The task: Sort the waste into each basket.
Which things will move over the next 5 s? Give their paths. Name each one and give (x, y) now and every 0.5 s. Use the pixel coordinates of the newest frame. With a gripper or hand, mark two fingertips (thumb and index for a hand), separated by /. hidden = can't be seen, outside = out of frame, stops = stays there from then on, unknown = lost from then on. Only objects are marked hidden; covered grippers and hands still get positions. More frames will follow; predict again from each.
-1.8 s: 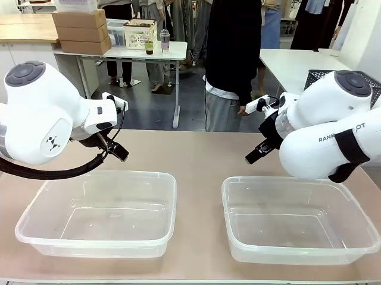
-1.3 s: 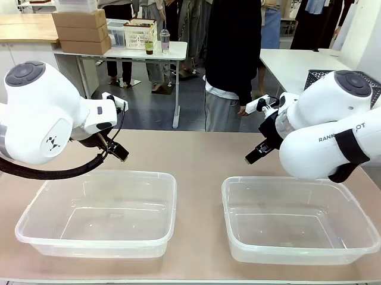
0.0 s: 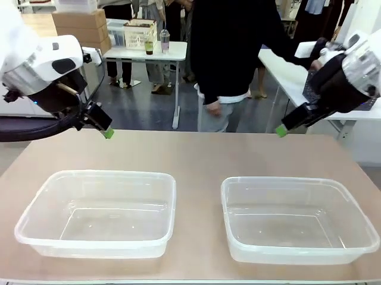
dark gray perforated basket: (342, 89) (330, 109) (323, 137) (321, 150) stops
crushed red can: hidden (316, 104) (316, 124) (316, 137) (309, 138) hidden hidden hidden hidden (302, 141) (299, 138)
crushed black Pepsi can: hidden (336, 116) (335, 139) (333, 154) (333, 154) (333, 154) (332, 151) (330, 147) (329, 142) (335, 140) hidden
crushed red can: hidden (356, 130) (345, 155) (338, 171) (338, 171) (339, 171) (339, 171) (339, 171) (339, 171) (339, 171) (344, 162)
tall clear plastic bottle: hidden (316, 112) (313, 129) (311, 141) (311, 142) (310, 142) (311, 145) (313, 148) stops
hand on the left: (219, 112)/(217, 117) (197, 120)/(195, 125) (193, 125)/(190, 130) (205, 128)/(202, 132) outside (341, 153)/(333, 162) (337, 148)/(330, 158) (333, 142)/(326, 153) (329, 136)/(321, 147) (341, 152)/(336, 162) (350, 152)/(344, 163)
hand on the right: (316, 68)/(321, 69) (323, 88)/(333, 86) (330, 112)/(342, 112) (334, 105)/(344, 114) (316, 119)/(329, 134) (321, 123)/(329, 128) (322, 124)/(333, 127) (319, 125)/(337, 129) (317, 126)/(340, 132) outside outside
robot's left gripper: (110, 135)/(83, 127) (38, 79)/(36, 102) (22, 70)/(25, 100) (21, 72)/(22, 101) (32, 117)/(5, 124) (17, 171)/outside (22, 156)/outside (38, 175)/(9, 172) (44, 181)/(16, 178) (57, 186)/(30, 182) (50, 191)/(42, 190)
robot's right gripper: (304, 125)/(280, 132) (348, 110)/(353, 83) (364, 110)/(378, 75) (365, 110)/(377, 77) (259, 132)/(239, 110) (187, 158)/(154, 149) (188, 154)/(153, 142) (186, 196)/(151, 188) (190, 196)/(154, 189) (189, 203)/(156, 196) (179, 207)/(160, 203)

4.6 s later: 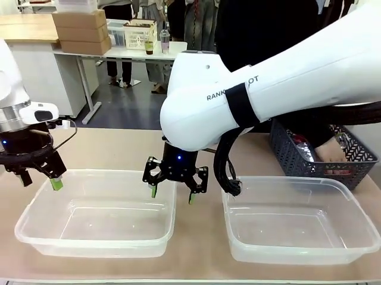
clear plastic bin: (98, 213) (98, 213) (95, 213) (93, 204) (91, 195) (96, 186) (102, 177) (190, 170) (226, 166) stops
crushed red can: (302, 141) (299, 137) (310, 131) (305, 132) (300, 134) (299, 130) (299, 126) hidden hidden hidden (293, 102)
crushed black Pepsi can: (336, 140) hidden hidden hidden (316, 134) (313, 130) (310, 125) hidden hidden hidden hidden
crushed red can: (339, 171) (345, 160) hidden hidden (329, 139) (324, 139) (317, 138) (316, 139) (318, 137) hidden hidden
tall clear plastic bottle: (313, 151) (313, 150) (319, 148) stops
crushed clear bottle with blue cap: (308, 154) (308, 154) (305, 152) (305, 152) (306, 152) (307, 152) (308, 152) (312, 153) (314, 153) stops
hand on the left: (345, 158)/(339, 169) (351, 151)/(345, 162) (310, 129)/(307, 140) (305, 127)/(302, 139) (300, 125)/(297, 138) (298, 123)/(294, 135) (296, 122)/(291, 132) (298, 127)/(298, 146) (295, 119)/(296, 132) (295, 109)/(295, 122) (292, 100)/(291, 113)
hand on the right: outside outside (316, 122)/(329, 140) (317, 122)/(335, 137) (318, 122)/(341, 134) (315, 124)/(337, 136) (311, 126)/(332, 140) (309, 128)/(324, 141) (313, 128)/(328, 143) outside outside
robot's left gripper: (57, 189)/(30, 185) (51, 190)/(43, 189) (51, 188)/(48, 188) (54, 187)/(51, 187) (45, 177)/(43, 177) (50, 144)/(47, 144) (53, 151)/(50, 151) (122, 149)/(119, 149) (155, 145)/(152, 146) stops
robot's right gripper: (189, 204)/(155, 196) (183, 207)/(156, 201) (177, 208)/(167, 206) (170, 208)/(168, 208) (174, 192)/(171, 192) (190, 172)/(188, 172) (191, 173)/(188, 173) (262, 158)/(260, 158) (292, 157)/(289, 157) stops

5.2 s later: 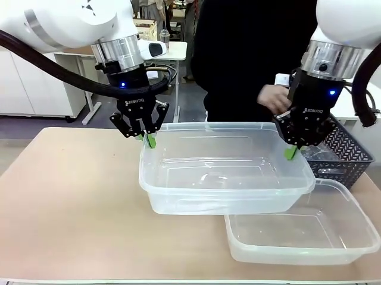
clear plastic bin: (225, 168) (225, 168) (225, 168) (225, 168) (225, 168) (225, 168) (225, 168) (225, 168) (225, 168) (218, 160) (206, 146)
crushed red can: (293, 102) (229, 88) (224, 152) (220, 188) (218, 194) (218, 194) (218, 194) (219, 195) (219, 198) (213, 190) (201, 175)
crushed black Pepsi can: hidden hidden hidden (252, 80) (231, 107) (233, 155) (235, 176) (237, 178) (238, 178) (233, 169) (222, 154)
crushed red can: hidden hidden hidden hidden hidden (251, 77) (226, 116) (196, 163) (191, 175) (186, 167) (177, 151)
hand on the left: (291, 96)/(289, 110) (214, 75)/(233, 88) (224, 95)/(251, 114) (246, 70)/(254, 87) (230, 67)/(236, 80) (239, 69)/(251, 85) (234, 90)/(233, 104) (212, 111)/(202, 120) (190, 109)/(191, 118) (177, 103)/(183, 117) (164, 99)/(175, 118)
hand on the right: outside outside outside (277, 92)/(287, 97) outside (287, 72)/(294, 85) outside outside (271, 77)/(258, 103) (263, 82)/(252, 110) (250, 90)/(241, 121)
robot's left gripper: (154, 146)/(151, 147) (154, 146)/(151, 147) (154, 146)/(151, 147) (154, 146)/(151, 147) (154, 146)/(151, 147) (154, 146)/(151, 147) (154, 146)/(151, 147) (154, 146)/(151, 147) (154, 146)/(151, 147) (154, 146)/(151, 147) (146, 129)/(144, 129)
robot's right gripper: (291, 159)/(289, 158) (291, 159)/(289, 158) (291, 159)/(289, 158) (291, 159)/(289, 158) (291, 159)/(289, 158) (291, 159)/(289, 158) (291, 159)/(289, 158) (291, 159)/(289, 158) (291, 159)/(289, 158) (291, 159)/(289, 158) (276, 145)/(274, 145)

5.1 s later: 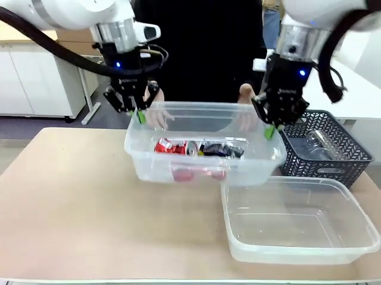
clear plastic bin: (204, 143) (197, 130) (196, 130) (196, 129) (197, 129) (198, 128) (196, 125) (192, 124) (189, 123) (175, 115) (143, 112)
crushed red can: (199, 172) (193, 153) (192, 150) (192, 150) (193, 149) (195, 149) (193, 145) (190, 144) (186, 142) (168, 133) (134, 123)
crushed black Pepsi can: (220, 151) (209, 134) (207, 132) (208, 131) (209, 131) (210, 131) (207, 128) (203, 127) (200, 125) (186, 119) (151, 117)
crushed red can: (176, 148) (171, 132) (173, 131) (173, 130) (174, 130) (176, 130) (175, 127) (172, 126) (169, 125) (159, 118) (132, 111)
hand on the left: (162, 98)/(174, 119) (160, 94)/(173, 123) (160, 96)/(173, 125) (160, 95)/(173, 125) (161, 95)/(174, 125) (164, 96)/(175, 125) (161, 94)/(173, 121) (157, 94)/(170, 120) (155, 93)/(168, 119) (141, 85)/(152, 110) (120, 84)/(127, 105)
hand on the right: (247, 91)/(239, 123) (238, 95)/(226, 126) (235, 97)/(224, 127) (234, 96)/(225, 127) (234, 96)/(226, 126) (235, 96)/(228, 125) (231, 94)/(224, 123) (228, 93)/(221, 122) (225, 91)/(219, 120) (217, 89)/(211, 121) (208, 93)/(204, 124)
robot's left gripper: (144, 122)/(142, 122) (142, 114)/(139, 114) (142, 114)/(140, 114) (142, 114)/(140, 114) (154, 110)/(127, 112) (152, 102)/(129, 104) (154, 97)/(124, 99) (154, 96)/(124, 99) (155, 94)/(125, 96) (137, 47)/(111, 69) (126, 75)/(104, 97)
robot's right gripper: (270, 137)/(268, 137) (250, 122)/(249, 122) (252, 123)/(250, 123) (251, 123)/(250, 123) (265, 118)/(237, 116) (265, 105)/(238, 101) (269, 104)/(240, 100) (268, 104)/(240, 99) (267, 102)/(239, 95) (322, 88)/(317, 50) (377, 122)/(372, 86)

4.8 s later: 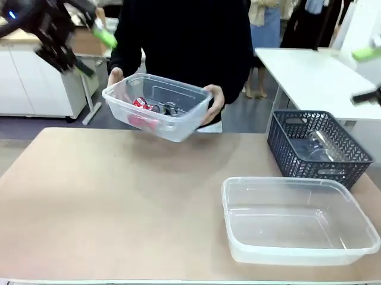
clear plastic bin: (158, 107) (120, 120) (82, 132) (52, 142) stops
clear plastic bin: (298, 220) (298, 220) (298, 220) (298, 220) (298, 220) (298, 220) (297, 220) (297, 220) (295, 220) (294, 218) (267, 186)
crushed red can: (143, 121) (120, 125) (98, 128) (80, 131) stops
crushed black Pepsi can: (167, 111) (127, 125) (87, 139) (55, 151) stops
crushed red can: (146, 107) (112, 118) (78, 129) (51, 137) stops
crushed clear bottle with blue cap: (318, 156) (318, 156) (318, 156) (318, 156) (318, 156) (318, 156) (318, 156) (318, 156) (313, 151) (311, 149) hidden
hand on the left: (119, 77)/(129, 100) (121, 95)/(126, 112) (122, 112)/(123, 124) (124, 126)/(121, 133) outside (270, 93)/(274, 107) (321, 149)/(309, 158) (324, 152)/(314, 159) (326, 136)/(316, 140) (311, 129)/(308, 142) (314, 128)/(312, 140)
hand on the right: (205, 88)/(200, 123) (214, 101)/(211, 125) (222, 113)/(222, 127) (229, 123)/(230, 129) outside (308, 122)/(333, 131) (305, 119)/(328, 138) (307, 121)/(320, 132) outside (312, 131)/(316, 143) (316, 125)/(323, 138)
robot's left gripper: (115, 48)/(97, 76) (164, 120)/(134, 128) (212, 144)/(178, 146) (231, 167)/(193, 171) (247, 211)/(208, 215) (248, 222)/(210, 225) (244, 220)/(209, 222) (232, 222)/(224, 222) (231, 221)/(223, 221) (223, 216)/(221, 216) (189, 189)/(187, 190)
robot's right gripper: (353, 101)/(354, 60) outside outside outside/(346, 156) (379, 194)/(347, 198) (376, 204)/(344, 211) (372, 220)/(341, 227) (366, 219)/(341, 220) (352, 216)/(345, 216) (352, 216)/(350, 216) (338, 186)/(336, 186)

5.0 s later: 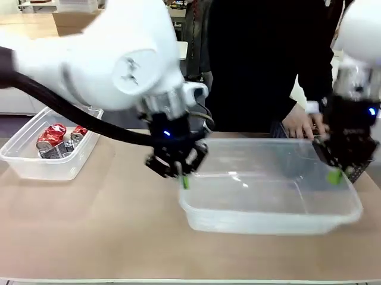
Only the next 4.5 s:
clear plastic bin: (267, 186) (224, 151) (212, 143) stops
tall clear plastic bottle: (325, 150) (326, 150) (326, 148) (325, 146) (274, 119) (211, 85) (201, 105) (204, 139) (205, 153) (205, 153)
crushed clear bottle with blue cap: hidden (312, 150) (310, 147) (307, 143) hidden hidden hidden (219, 71) (202, 101) (180, 140)
clear plastic cup: hidden (318, 160) (318, 160) (318, 160) (317, 161) (316, 161) (317, 161) (318, 161) (315, 149) (311, 132)
hand on the left: (314, 128)/(312, 140) (310, 129)/(311, 143) (308, 128)/(309, 140) (298, 128)/(298, 136) (258, 97)/(251, 105) (210, 58)/(195, 66) (211, 56)/(201, 69) (223, 64)/(224, 83) (221, 75)/(221, 91) (212, 85)/(205, 94)
hand on the right: (316, 125)/(323, 138) (309, 125)/(320, 141) (306, 128)/(325, 142) (302, 133)/(335, 143) (297, 133)/(320, 144) (293, 131)/(299, 146) (276, 109)/(281, 125) (256, 82)/(263, 99) (272, 92)/(285, 110) (304, 121)/(322, 138)
robot's left gripper: (189, 189)/(187, 190) (145, 145)/(144, 145) stops
robot's right gripper: (338, 186)/(336, 186) (278, 139)/(276, 138) (274, 137)/(272, 137) stops

